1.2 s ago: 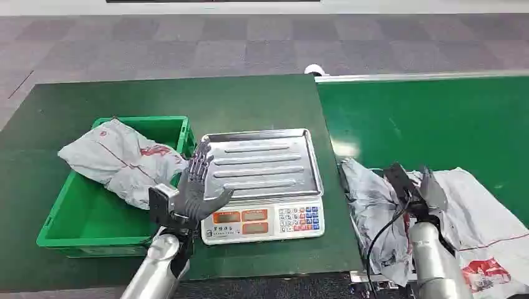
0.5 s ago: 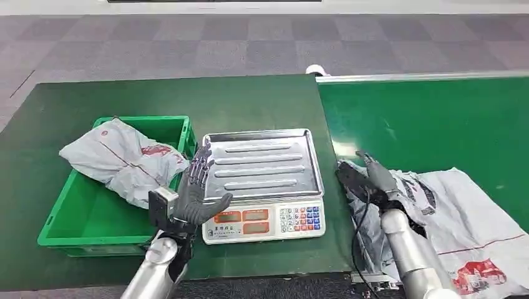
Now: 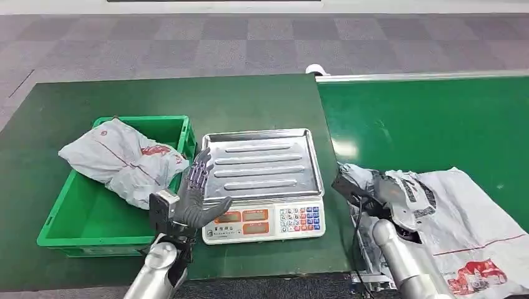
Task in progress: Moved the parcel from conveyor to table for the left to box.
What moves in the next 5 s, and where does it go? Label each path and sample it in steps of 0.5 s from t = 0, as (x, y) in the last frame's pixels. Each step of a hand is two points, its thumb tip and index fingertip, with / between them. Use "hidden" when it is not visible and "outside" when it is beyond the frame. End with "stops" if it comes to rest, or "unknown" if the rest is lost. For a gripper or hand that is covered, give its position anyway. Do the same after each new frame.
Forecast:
crumpled grey plastic parcel: (379, 222) (377, 225) (375, 224) (366, 203) (350, 158) (335, 114) (307, 131) (260, 149) stops
flat white printed mailer bag: (459, 234) (454, 233) (449, 233) (443, 233) (438, 232) (432, 232) (425, 232) (421, 232) stops
left robot hand: (230, 199)/(208, 149) (231, 200)/(210, 151) (231, 200)/(209, 151) (225, 194)/(198, 146) (212, 176)/(174, 133) (199, 158)/(150, 121) (172, 149)/(105, 119) (169, 148)/(104, 122) (166, 152)/(103, 129) (151, 155)/(81, 133) (138, 159)/(62, 135)
right robot hand: (361, 187)/(374, 172) (358, 198)/(366, 184) (357, 190)/(365, 177) (348, 162)/(359, 146) (339, 119)/(350, 92) (329, 75)/(342, 38) (288, 79)/(289, 44) (256, 155)/(246, 134) (257, 155)/(247, 123) (288, 132)/(300, 93) (332, 118)/(369, 79)

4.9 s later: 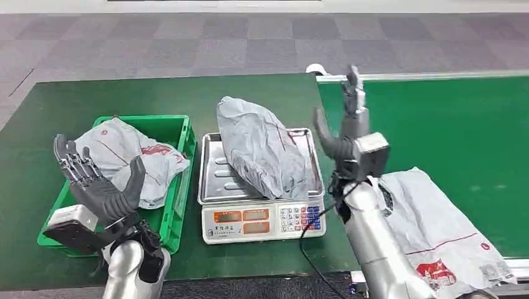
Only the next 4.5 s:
crumpled grey plastic parcel: (261, 149) (261, 149) (261, 149) (259, 149) (256, 150) (258, 151) (201, 143) (140, 163) (127, 182) (131, 184)
left robot hand: (137, 158)/(60, 136) (141, 166)/(69, 131) (211, 165)/(171, 121) (237, 169)/(208, 133) (264, 173)/(245, 144) (267, 167)/(255, 145) (196, 147)/(185, 124) (125, 155)/(110, 136) (112, 168)/(88, 148) (102, 162)/(40, 141)
right robot hand: (317, 110)/(352, 68) (391, 151)/(436, 126) (377, 156)/(416, 131) (374, 159)/(411, 134) (371, 162)/(407, 136) (369, 164)/(405, 138) (371, 168)/(408, 142) (378, 173)/(416, 148) (381, 172)/(419, 146) (376, 167)/(414, 141)

